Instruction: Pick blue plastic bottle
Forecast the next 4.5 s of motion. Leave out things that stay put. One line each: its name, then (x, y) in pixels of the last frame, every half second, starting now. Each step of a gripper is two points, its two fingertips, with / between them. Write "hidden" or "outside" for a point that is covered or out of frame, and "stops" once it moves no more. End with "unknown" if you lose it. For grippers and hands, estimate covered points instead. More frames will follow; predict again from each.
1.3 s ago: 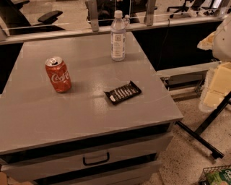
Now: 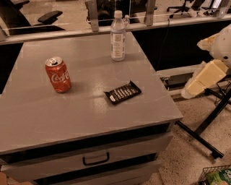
robot gripper: (186, 95)/(199, 44) (169, 75)/(190, 31) (160, 70)/(185, 28) (152, 68)/(180, 30) (140, 62)/(171, 30) (131, 55)/(161, 29) (121, 50)/(149, 28) (112, 47)/(138, 26) (105, 46)/(127, 28) (106, 41)/(117, 30)

